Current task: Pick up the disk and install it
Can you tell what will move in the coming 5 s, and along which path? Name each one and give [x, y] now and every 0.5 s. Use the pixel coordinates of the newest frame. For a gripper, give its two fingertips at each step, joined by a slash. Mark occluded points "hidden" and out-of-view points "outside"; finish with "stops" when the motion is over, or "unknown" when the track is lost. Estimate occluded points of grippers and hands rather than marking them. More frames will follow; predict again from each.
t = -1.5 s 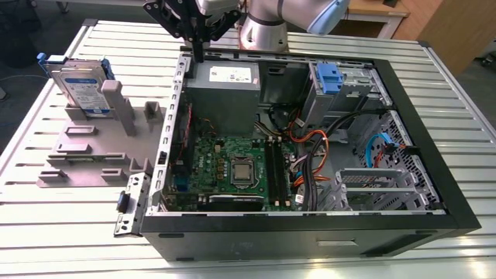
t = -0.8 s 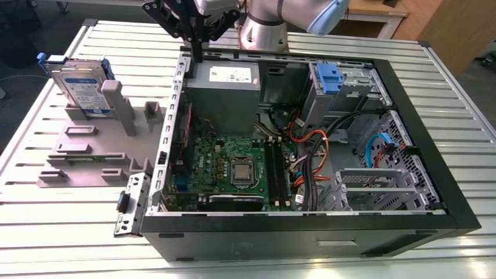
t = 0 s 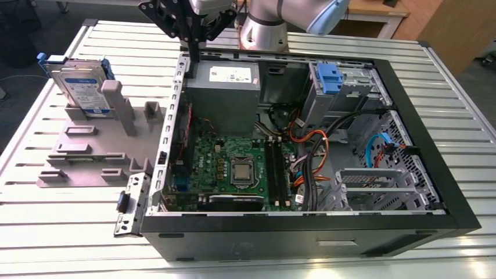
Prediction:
gripper: [198, 61]/[198, 61] [194, 62]/[193, 62] [193, 62]/[193, 62] [193, 62]/[192, 62] [192, 62]/[192, 62] [191, 63]/[191, 62] [191, 63]/[190, 63] [188, 64]/[188, 64] stops

